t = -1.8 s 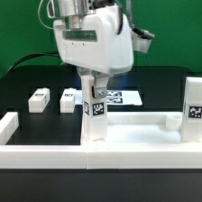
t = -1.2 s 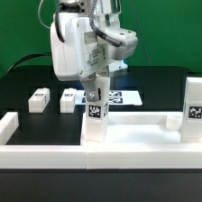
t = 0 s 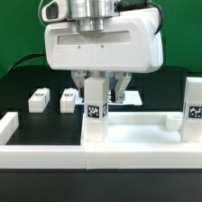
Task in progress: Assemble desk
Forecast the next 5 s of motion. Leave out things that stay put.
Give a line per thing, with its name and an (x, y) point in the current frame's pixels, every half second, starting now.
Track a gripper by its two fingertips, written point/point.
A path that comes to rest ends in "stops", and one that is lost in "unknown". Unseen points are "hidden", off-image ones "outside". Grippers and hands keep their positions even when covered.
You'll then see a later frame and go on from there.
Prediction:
white desk leg: (96, 110) (96, 110) (97, 110) (97, 110) (95, 111) (95, 111) (95, 111) (94, 110) stops
gripper: (85, 97)/(118, 100) (89, 98)/(99, 101) (98, 97)/(94, 101) (101, 96)/(95, 100) (97, 95)/(106, 102) (82, 98)/(112, 101) (90, 98)/(101, 101) (95, 96)/(95, 100) (98, 97)/(90, 102) (103, 87)/(87, 97) (111, 71)/(97, 77)

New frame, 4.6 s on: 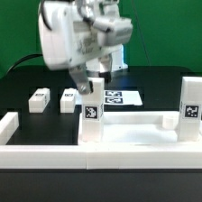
white desk leg: (92, 110) (92, 110) (92, 110) (92, 110) (92, 110) (92, 110) (92, 110) (92, 111) (92, 111) (94, 110) (109, 110)
white desk leg: (190, 110) (190, 110) (190, 110) (190, 110) (190, 110) (190, 110) (190, 110) (190, 110) (190, 110) (185, 105) (177, 95)
white desk top: (138, 132) (138, 132) (138, 132) (138, 132) (138, 132) (138, 132) (138, 132) (138, 132) (138, 132) (133, 130) (127, 125)
gripper: (107, 77)/(91, 85) (113, 70)/(100, 78) (127, 67)/(125, 77) (132, 68)/(130, 79) (133, 96)/(134, 110) (134, 109)/(136, 121) (132, 111)/(134, 120) (133, 115)/(133, 116) (133, 115)/(133, 116) (132, 114)/(132, 115) (106, 110)/(107, 111)

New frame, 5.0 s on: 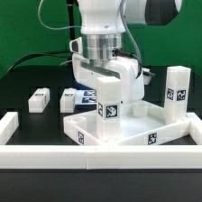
white desk leg: (109, 110) (127, 109) (159, 108) (179, 104) (180, 97) (176, 94) (171, 92) (165, 91) (172, 92) (177, 94) (177, 95)
white desk leg: (177, 95) (172, 91) (163, 88) (147, 84) (122, 79) (103, 79) (95, 84) (87, 88) (91, 92) (95, 95) (95, 96)
white desk top: (127, 125) (127, 122) (134, 122) (136, 120) (129, 117) (126, 119) (126, 122) (126, 124) (135, 128) (140, 131) (140, 132)
gripper: (106, 110)/(107, 111) (100, 110)/(102, 111) (101, 116)/(104, 116) (98, 116)/(101, 116) (100, 119)/(102, 118) (102, 120)/(103, 119) (121, 121)/(121, 120) (126, 130)/(126, 130) (142, 135)/(142, 134) (144, 142)/(143, 141) (145, 147)/(140, 137)

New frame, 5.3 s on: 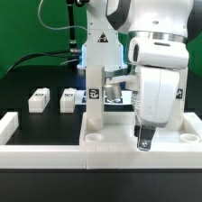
gripper: (144, 147)/(140, 137) (143, 147)/(138, 136) (112, 94)/(117, 88) (100, 94)/(122, 92) (24, 61)/(61, 60) (18, 65)/(56, 65) (18, 78)/(51, 76) (25, 82)/(55, 80) (39, 83)/(64, 79) (43, 86)/(68, 82) (46, 89)/(71, 86)

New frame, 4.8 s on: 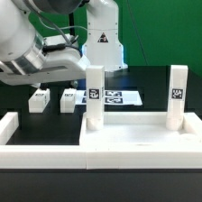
white desk leg: (68, 100) (68, 100) (68, 100) (68, 100) (68, 100) (69, 100) (71, 100) (71, 99) (73, 66) (96, 48) (113, 47)
gripper: (46, 89)/(71, 86) (47, 90)/(72, 87) (48, 94)/(71, 92) (49, 94)/(72, 93) (54, 99)/(78, 97) (54, 100)/(78, 99) (60, 100)/(71, 99) (60, 99)/(71, 99) (58, 63)/(69, 61) (94, 37)/(106, 36) (102, 36)/(115, 34)

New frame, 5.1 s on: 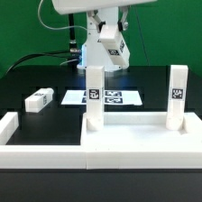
white desk leg: (116, 47) (125, 47) (182, 59) (199, 67) (189, 80) (189, 82) (194, 86) (195, 95) (197, 103) (195, 107) (193, 109)
gripper: (106, 31)/(120, 29) (117, 25)/(134, 23) (165, 30)/(183, 27) (190, 41)/outside (181, 54)/(198, 54) (178, 51)/(196, 51) (189, 61)/outside (192, 71)/outside (191, 76)/outside (189, 82)/outside (182, 82)/outside

